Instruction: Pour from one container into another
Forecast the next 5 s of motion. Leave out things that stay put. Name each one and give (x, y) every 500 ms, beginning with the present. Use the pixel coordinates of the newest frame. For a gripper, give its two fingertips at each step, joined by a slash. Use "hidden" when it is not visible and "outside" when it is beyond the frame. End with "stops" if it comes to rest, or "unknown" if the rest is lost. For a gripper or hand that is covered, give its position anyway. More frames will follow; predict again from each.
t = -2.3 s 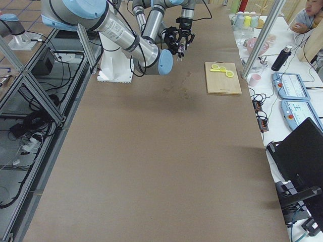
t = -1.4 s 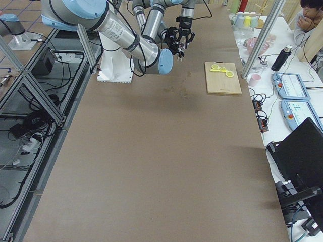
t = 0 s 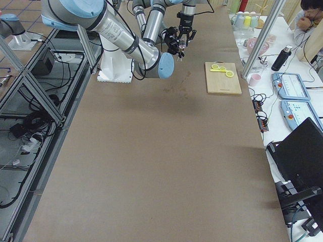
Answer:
small clear glass: (183, 41) (184, 49) (185, 58) (186, 67) (188, 76) (191, 81) hidden hidden hidden hidden hidden
metal jigger: (180, 53) hidden hidden hidden (200, 30) (201, 26) (203, 24) (202, 23) (201, 22) (198, 23) (195, 27)
robot's left gripper: (184, 56)/(182, 57) (185, 56)/(182, 57) (190, 51)/(188, 52) (202, 39)/(200, 41) (205, 33)/(204, 35) (206, 28)/(204, 30) (208, 25)/(206, 27) (208, 22)/(207, 23) (206, 22)/(206, 23) (201, 23)/(202, 24) (197, 27)/(198, 28)
robot's right gripper: (179, 47)/(186, 47) (179, 53)/(186, 53) (181, 61)/(188, 62) (183, 69)/(191, 69) (183, 79)/(191, 79) (187, 83)/(194, 83) (188, 89)/(196, 90) (188, 95)/(195, 96) (186, 106)/(193, 107) (188, 107)/(195, 108) (186, 102)/(193, 103)

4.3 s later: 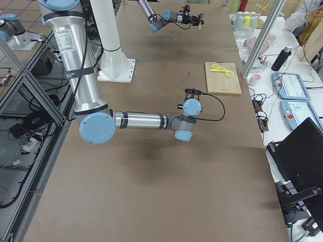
metal jigger: (200, 21) (196, 25) (193, 28) (190, 31) (189, 32) (189, 33) stops
robot's left gripper: (204, 22)/(204, 23) (199, 26)/(200, 27) (196, 29)/(196, 30) (193, 32)/(194, 33) (192, 32)/(193, 34) (192, 32)/(193, 34) (192, 32)/(193, 34) (191, 32)/(193, 34) (190, 31)/(192, 36) (187, 32)/(190, 37) (184, 28)/(186, 33)
robot's right gripper: (186, 108)/(193, 109) (188, 105)/(195, 106) (185, 100)/(192, 100) (185, 98)/(191, 99) (182, 99)/(189, 100) (180, 100)/(187, 101) (180, 100)/(187, 101) (179, 100)/(188, 101) (177, 99)/(189, 101) (177, 98)/(189, 99) (178, 96)/(190, 97)

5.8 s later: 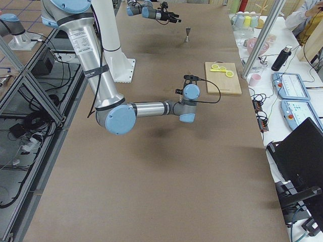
robot's left gripper: (179, 16)/(181, 21) (180, 14)/(181, 19) (186, 18)/(185, 24) (199, 17)/(198, 24) (203, 11)/(203, 16) (197, 5)/(199, 9) (188, 2)/(188, 6) outside/(182, 1) stops
robot's right gripper: (181, 92)/(193, 94) (186, 88)/(199, 91) (198, 86)/(211, 91) (207, 93)/(220, 97) (214, 105)/(228, 108) (221, 118)/(235, 124) (225, 126)/(240, 135) (223, 135)/(234, 149) (208, 153)/(208, 171) (188, 161)/(183, 178) (187, 150)/(183, 167)

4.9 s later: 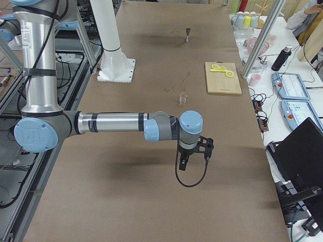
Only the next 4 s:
robot's right gripper: (187, 151)/(183, 168) (186, 149)/(183, 166) (182, 151)/(178, 168) (172, 158)/(167, 175) (169, 161)/(164, 177) (169, 161)/(163, 177) (169, 161)/(164, 177) (171, 164)/(166, 181) (174, 164)/(170, 180)

